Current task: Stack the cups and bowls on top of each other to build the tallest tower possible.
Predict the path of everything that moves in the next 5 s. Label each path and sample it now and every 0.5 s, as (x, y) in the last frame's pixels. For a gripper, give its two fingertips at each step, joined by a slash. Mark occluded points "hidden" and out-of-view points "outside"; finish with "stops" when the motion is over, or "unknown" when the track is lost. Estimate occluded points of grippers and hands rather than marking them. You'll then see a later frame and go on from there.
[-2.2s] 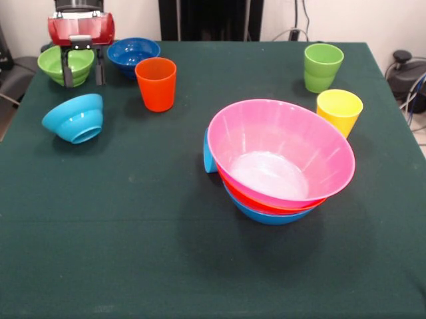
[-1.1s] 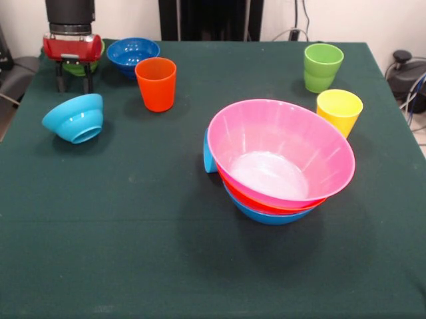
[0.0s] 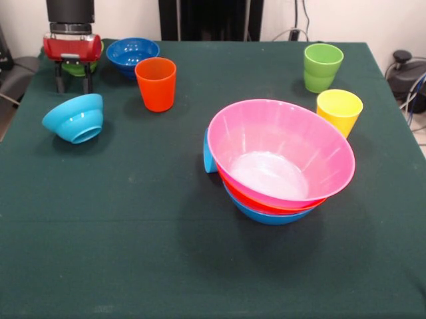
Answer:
gripper: (87, 95)/(67, 94) (82, 98)/(64, 96) (81, 100)/(64, 97) (81, 101)/(64, 97) (84, 103)/(64, 98) (80, 104)/(60, 98) (80, 104)/(62, 98) (82, 102)/(64, 96) (84, 100)/(67, 94) (90, 99)/(73, 93) (98, 98)/(81, 92)

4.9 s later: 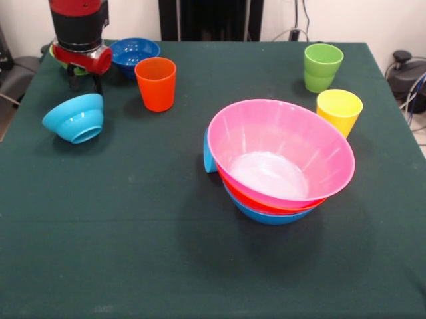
orange cup: (156, 84) (156, 84) (156, 84) (174, 84) (195, 91) (199, 92) stops
gripper: (97, 98)/(79, 92) (99, 97)/(82, 90) (100, 97)/(82, 91) (128, 104)/(108, 98) (122, 111)/(101, 105) (90, 117)/(74, 112) (94, 119)/(78, 114) (100, 118)/(82, 114) (97, 117)/(81, 113) (106, 107)/(91, 103) (114, 95)/(98, 91)

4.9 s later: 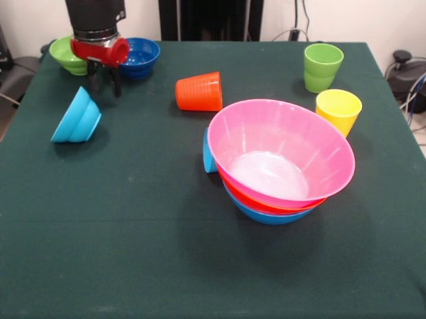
gripper: (115, 96)/(99, 92) (98, 95)/(77, 94) (90, 95)/(70, 98) (131, 84)/(115, 92) (161, 71)/(145, 81) (161, 69)/(144, 78) (143, 70)/(127, 78) (121, 72)/(105, 79) (106, 76)/(91, 82) (100, 87)/(85, 95) (105, 93)/(89, 102)

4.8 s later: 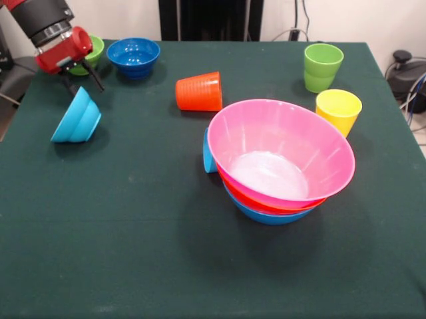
gripper: (102, 92)/(86, 101) (111, 89)/(95, 99) (105, 82)/(90, 91) (94, 81)/(78, 90) (71, 88)/(54, 97) (61, 96)/(44, 105) (62, 98)/(45, 107) (54, 105)/(36, 113) (62, 113)/(42, 121) (76, 120)/(55, 128) (76, 118)/(54, 124)

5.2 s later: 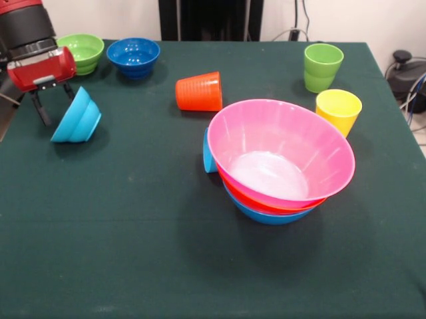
small light blue bowl: (78, 118) (78, 118) (78, 118) (78, 118) (79, 115) (85, 111) (84, 115) (98, 125) (131, 137) (131, 134) (125, 131)
gripper: (77, 116)/(55, 123) (78, 116)/(56, 122) (78, 116)/(57, 122) (82, 116)/(61, 123) (96, 116)/(75, 123) (100, 115)/(79, 121) (97, 117)/(76, 123) (115, 135)/(93, 139) (150, 145)/(128, 148) (145, 143)/(123, 146) (140, 140)/(118, 143)

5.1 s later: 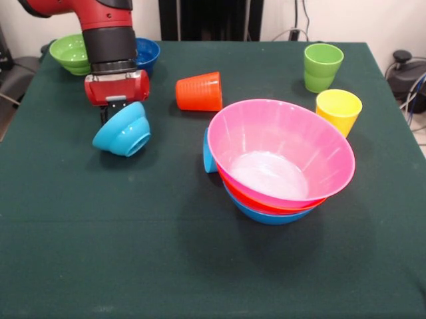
small light blue bowl: (124, 131) (122, 130) (127, 124) (127, 125) (126, 125) (126, 124) (126, 117) (120, 110) (113, 109) (114, 112) (117, 114)
gripper: (138, 139)/(116, 141) (136, 138)/(115, 140) (140, 125)/(119, 126) (141, 97)/(119, 98) (133, 94)/(112, 95) (121, 119)/(99, 117) (123, 125)/(102, 123) (115, 123)/(96, 121) (103, 120)/(103, 120) (103, 119)/(103, 119) (112, 120)/(92, 118)

